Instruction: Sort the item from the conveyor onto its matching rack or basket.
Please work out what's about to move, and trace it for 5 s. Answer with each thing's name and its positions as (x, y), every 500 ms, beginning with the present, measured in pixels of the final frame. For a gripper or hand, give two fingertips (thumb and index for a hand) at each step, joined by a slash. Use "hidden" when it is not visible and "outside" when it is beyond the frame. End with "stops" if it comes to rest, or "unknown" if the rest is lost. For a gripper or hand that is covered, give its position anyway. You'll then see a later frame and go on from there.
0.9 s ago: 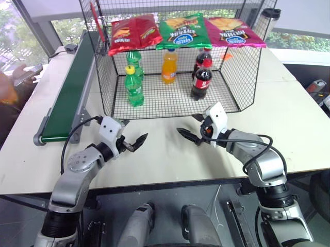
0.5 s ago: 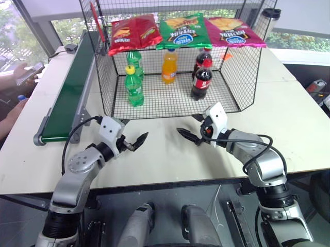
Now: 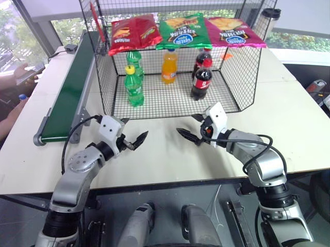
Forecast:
orange soda bottle with blue cap: (29, 110) (27, 109) (70, 46) (78, 39) (72, 51) (64, 66) (55, 85) (42, 106) (44, 101) (124, 108) (152, 117)
left gripper: (129, 118)/(148, 131) (129, 118)/(148, 131) (115, 116)/(139, 125) (57, 110)/(84, 114) (36, 116)/(64, 115) (37, 115)/(64, 114) (39, 115)/(66, 115) (44, 114)/(68, 116) (52, 104)/(73, 106) (125, 109)/(143, 124) (154, 118)/(166, 135)
right gripper: (191, 115)/(176, 128) (189, 114)/(175, 129) (178, 113)/(167, 132) (168, 109)/(158, 131) (163, 107)/(154, 131) (162, 109)/(153, 133) (162, 110)/(153, 134) (163, 110)/(153, 133) (164, 110)/(154, 133) (162, 102)/(153, 125) (158, 101)/(147, 125)
hand on the right: (22, 104)/(29, 99) (19, 105)/(28, 101) (66, 38)/(71, 31) (35, 55)/(25, 25) outside outside outside outside outside outside outside

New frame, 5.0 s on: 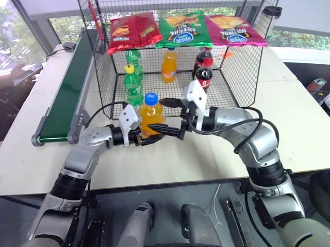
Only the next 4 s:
orange soda bottle with blue cap: (152, 117) (156, 119) (158, 119) (161, 112) (169, 90) (169, 89) (171, 87) (173, 90) (173, 91)
left gripper: (154, 118)/(166, 135) (158, 120)/(169, 137) (159, 119)/(170, 137) (147, 115)/(161, 134) (117, 120)/(135, 131) (120, 117)/(140, 126) (123, 114)/(143, 123) (124, 114)/(144, 123) (125, 116)/(145, 125)
right gripper: (158, 101)/(147, 125) (157, 103)/(147, 123) (157, 104)/(148, 122) (161, 97)/(151, 113) (172, 77)/(159, 87) (173, 76)/(161, 86) (176, 69)/(161, 78) (180, 68)/(163, 76) (183, 88)/(167, 104)

